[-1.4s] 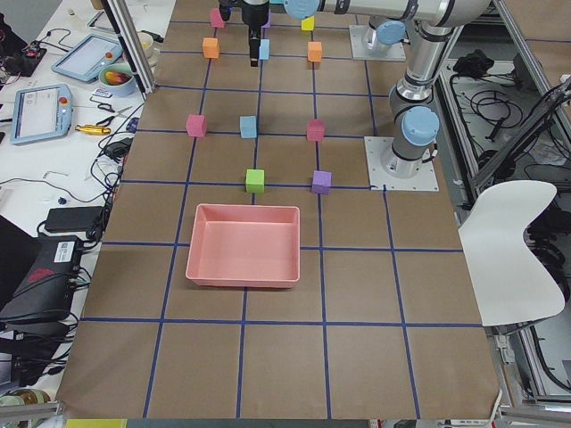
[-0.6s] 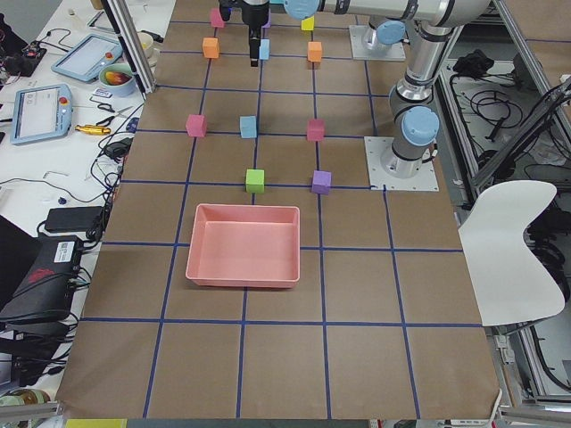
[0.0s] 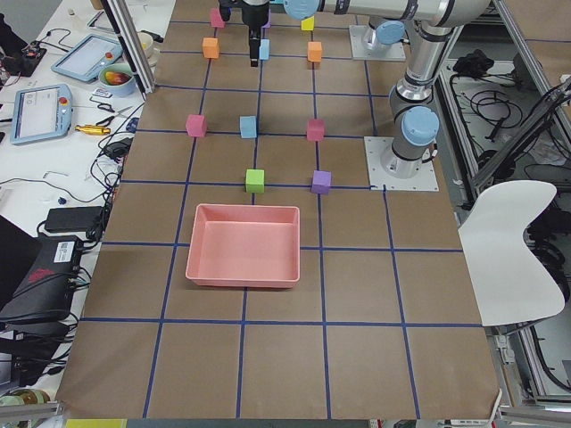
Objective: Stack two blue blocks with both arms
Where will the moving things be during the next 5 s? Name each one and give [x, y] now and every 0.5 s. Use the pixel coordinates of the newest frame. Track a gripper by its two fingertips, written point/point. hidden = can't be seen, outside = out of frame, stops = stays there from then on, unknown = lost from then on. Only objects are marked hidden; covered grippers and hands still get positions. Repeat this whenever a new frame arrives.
light blue block: [262, 49] [262, 49] [262, 49] [262, 49] [262, 48] [265, 54] [272, 66] [278, 76] [282, 82] stops
robot's right gripper: [273, 2]/outside [258, 24]/[260, 12] [257, 45]/[259, 33] [260, 52]/[262, 41] [262, 52]/[263, 45] [261, 48]/[262, 42] [272, 65]/[273, 58] [279, 81]/[279, 74] [282, 86]/[282, 79] stops

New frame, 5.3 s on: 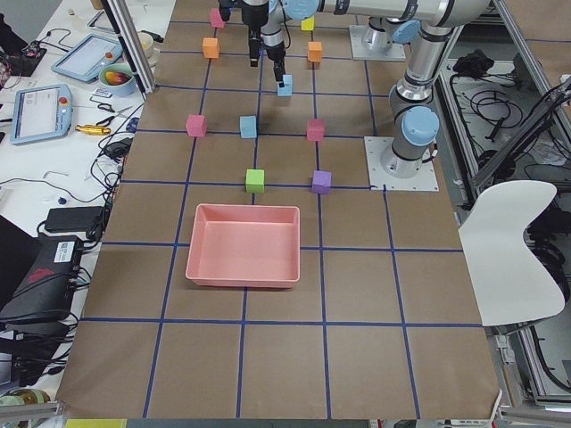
light blue block: [248, 127] [248, 127] [248, 127] [248, 127] [248, 127] [248, 127] [255, 114] [264, 95] [274, 77] [279, 70] [281, 71]
robot's left gripper: [254, 68]/[255, 49] [256, 70]/[256, 52] [250, 85]/[250, 67] [244, 109]/[244, 92] [245, 126]/[245, 110] [248, 134]/[248, 118] [248, 122]/[248, 113] [259, 80]/[258, 71] [275, 72]/[274, 64] [280, 75]/[279, 67] [284, 78]/[283, 70]
robot's right gripper: [283, 88]/[284, 76] [274, 73]/[276, 61] [267, 36]/[269, 24] [268, 10]/outside [268, 1]/outside outside outside outside outside outside outside

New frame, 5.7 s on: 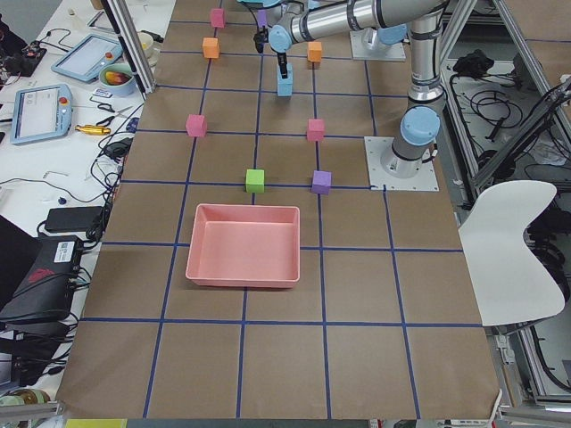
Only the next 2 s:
robot's left gripper: [285, 79]/[283, 69] [276, 71]/[274, 55] [261, 76]/[262, 59] [253, 71]/[253, 52] [253, 69]/[253, 50]

